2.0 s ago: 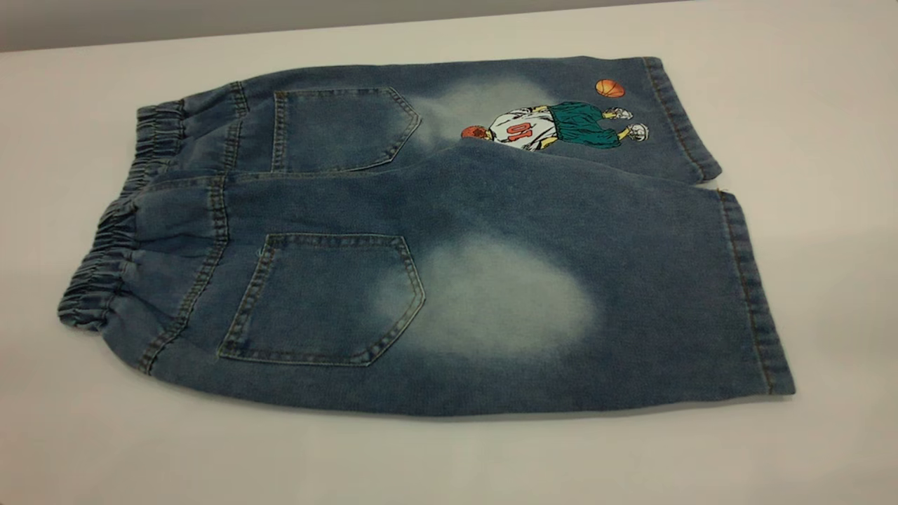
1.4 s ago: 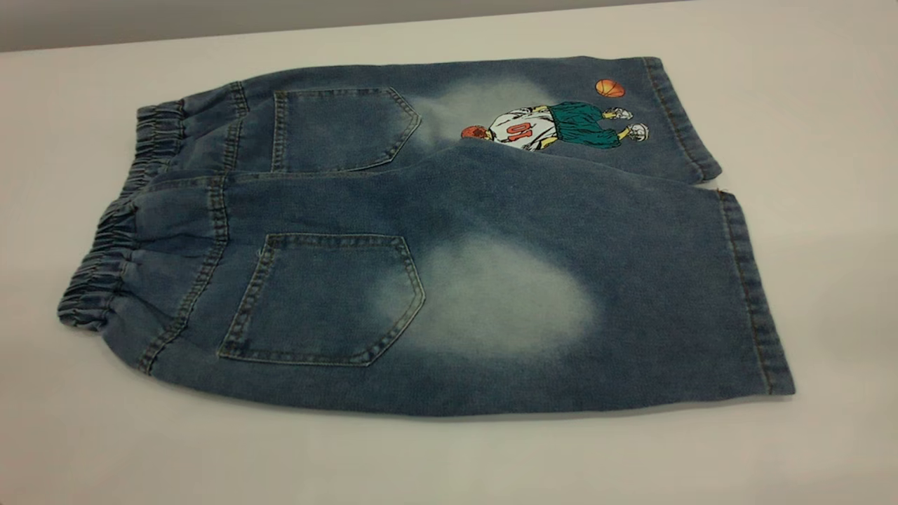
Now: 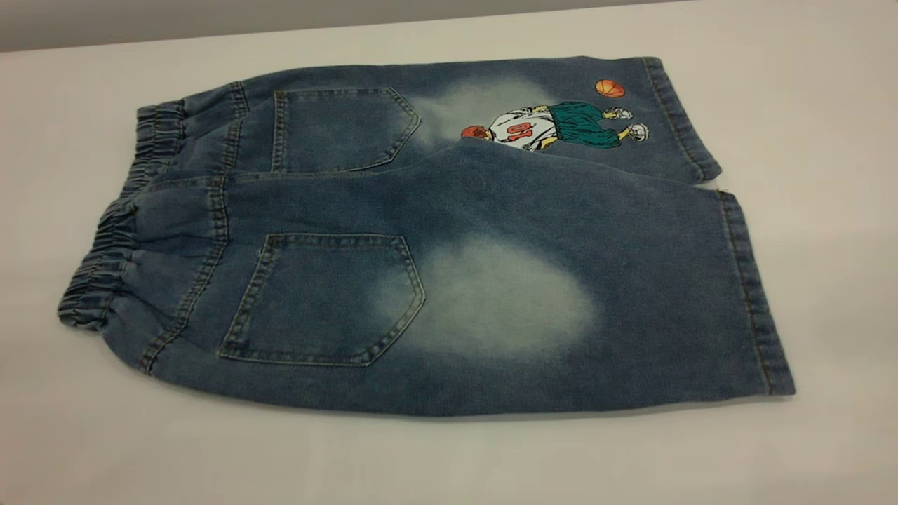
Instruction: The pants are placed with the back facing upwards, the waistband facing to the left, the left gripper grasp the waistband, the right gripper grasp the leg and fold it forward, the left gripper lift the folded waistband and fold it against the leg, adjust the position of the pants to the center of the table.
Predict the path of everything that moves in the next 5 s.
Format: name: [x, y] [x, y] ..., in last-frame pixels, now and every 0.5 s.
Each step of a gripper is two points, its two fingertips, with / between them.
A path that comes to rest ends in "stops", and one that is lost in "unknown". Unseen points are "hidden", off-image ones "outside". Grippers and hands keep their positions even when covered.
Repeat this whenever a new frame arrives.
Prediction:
right gripper: outside outside outside [738, 222]/[798, 276] [716, 330]/[777, 368] [732, 354]/[791, 399] [734, 367]/[789, 417] [704, 327]/[748, 380] [690, 288]/[729, 345] [696, 281]/[726, 331] [717, 282]/[737, 312]

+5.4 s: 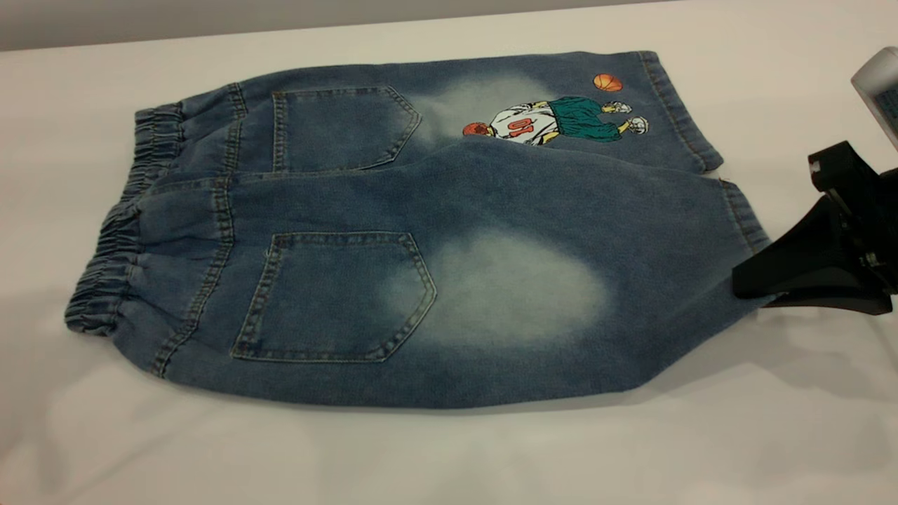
blue denim shorts: [424, 230] [424, 230] [424, 230] [424, 230] [423, 230] [421, 226] [421, 226] [419, 221] [406, 204] [405, 163] [409, 141]
left gripper: outside [62, 252]/[0, 267] [78, 279]/[9, 290] [101, 301]/[29, 310] [113, 320]/[46, 325] [109, 313]/[59, 315] [94, 316]/[77, 319] [68, 269]/[59, 276] [43, 229]/[34, 238] [40, 136]/[30, 147] [83, 91]/[72, 101]
right gripper: [734, 283]/[745, 297] [733, 284]/[744, 298] [732, 284]/[743, 298] [730, 282]/[742, 296] [729, 282]/[742, 296] [728, 282]/[741, 296] [728, 282]/[741, 296] [720, 269]/[734, 283] [734, 164]/[747, 177] [745, 58]/[759, 69] [719, 18]/[732, 29]

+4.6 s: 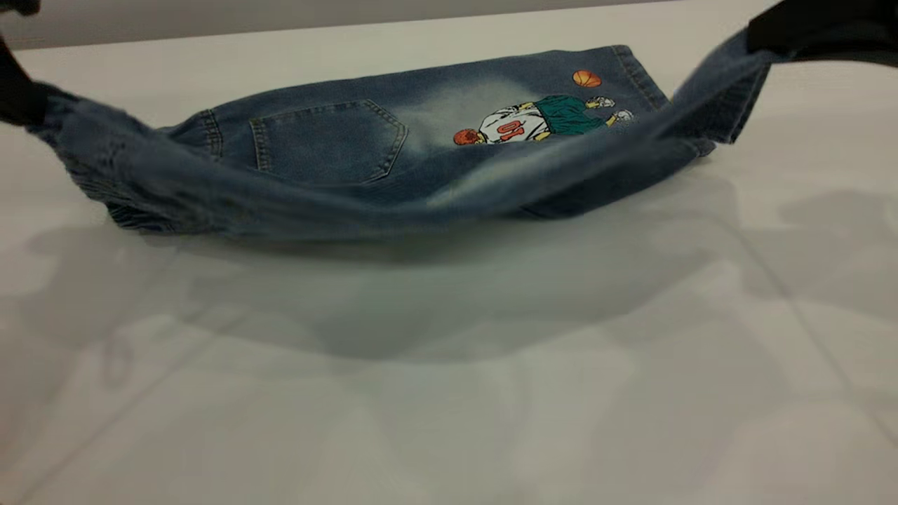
blue denim shorts: [407, 151] [410, 138] [418, 116] [425, 119] [428, 139] [432, 136] [432, 136] [435, 136] [461, 134] [471, 129] [461, 118]
left gripper: [42, 109]/[32, 121] [93, 86]/[82, 96] [144, 58]/[135, 67] [159, 67]/[148, 77] [164, 62]/[119, 69] [147, 39]/[86, 54] [150, 96]/[92, 106] [192, 141]/[120, 147] [213, 118]/[179, 124] [217, 62]/[204, 70] outside
right gripper: [747, 39]/[761, 50] [713, 12]/[725, 24] [688, 0]/[699, 6] [693, 35]/[704, 49] [683, 31]/[717, 55] [650, 1]/[689, 13] [585, 16]/[643, 33] [581, 17]/[641, 35] [516, 47]/[579, 44] [488, 97]/[548, 81] [474, 149]/[529, 125]

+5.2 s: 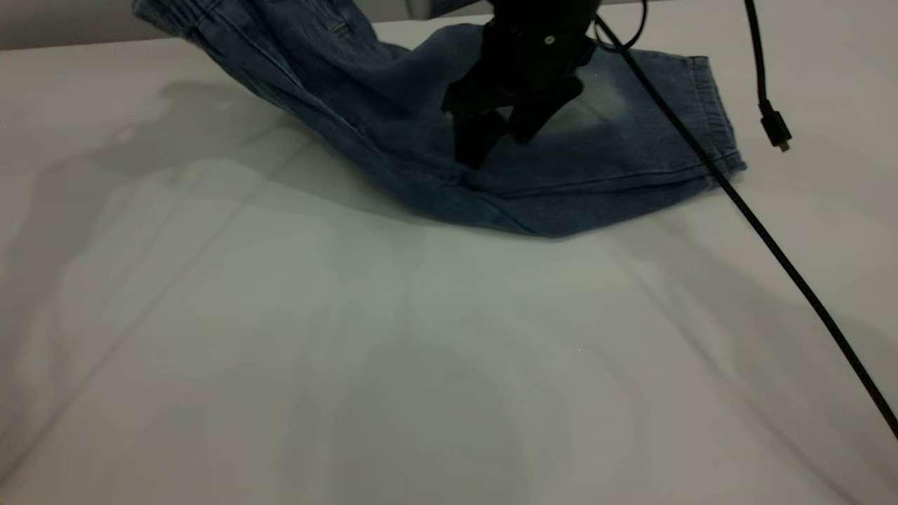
blue denim shorts: [457, 115] [475, 126] [479, 124] [492, 125] [506, 127] [517, 129] [519, 129] [528, 130] [536, 135] stops
right gripper: [467, 164]/[521, 137] [428, 149]/[483, 120] [542, 94]/[598, 65] [567, 104]/[622, 79] [573, 123]/[627, 103] [577, 137]/[630, 121] outside outside outside outside outside

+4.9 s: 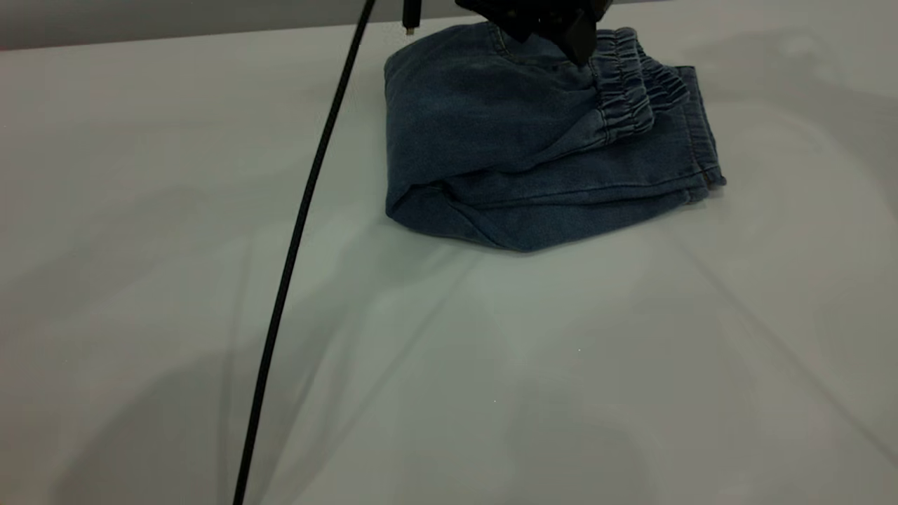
blue denim shorts: [540, 137] [538, 140] [481, 161] [415, 178] [401, 180] stops
left gripper: [588, 58]/[578, 63] [573, 128]/[563, 133] [499, 181]/[487, 186] [441, 176]/[428, 180] outside outside outside outside outside outside outside

